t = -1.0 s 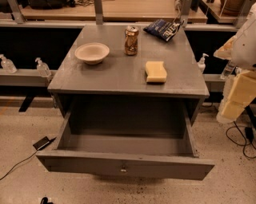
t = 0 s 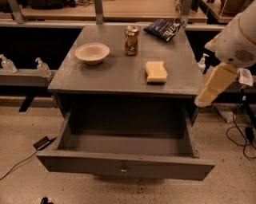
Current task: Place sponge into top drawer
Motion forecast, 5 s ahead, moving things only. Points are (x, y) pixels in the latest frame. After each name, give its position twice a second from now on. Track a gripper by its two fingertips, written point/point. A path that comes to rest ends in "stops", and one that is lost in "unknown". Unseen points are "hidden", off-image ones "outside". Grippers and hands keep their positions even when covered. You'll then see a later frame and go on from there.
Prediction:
yellow sponge: (156, 72) (156, 72) (156, 72) (156, 72) (156, 73) (156, 73) (156, 74) (157, 73) (164, 63) (163, 64) (159, 73)
robot gripper with yellow fingers: (199, 104)/(205, 46) (175, 83)/(189, 39) (161, 80)/(176, 44) (152, 80)/(166, 50) (150, 83)/(162, 57) (149, 87)/(157, 63) (149, 88)/(156, 67) (151, 87)/(157, 66) (159, 76)/(163, 56) (159, 77)/(162, 57) (157, 85)/(158, 65)

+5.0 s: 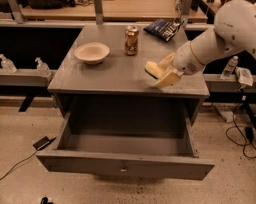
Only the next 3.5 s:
yellow sponge: (159, 73) (160, 94) (164, 114) (166, 136) (162, 146) (160, 153) (160, 156) (160, 156)
gray drawer with metal knob: (126, 139) (126, 139) (126, 139) (126, 139) (125, 143) (125, 149) stops
robot gripper with yellow fingers: (157, 85)/(158, 65) (162, 108)/(156, 85) (168, 129)/(158, 104) (170, 150)/(158, 126) (170, 161)/(154, 130) (171, 164)/(151, 122) (168, 153)/(148, 106) (164, 142)/(145, 95)

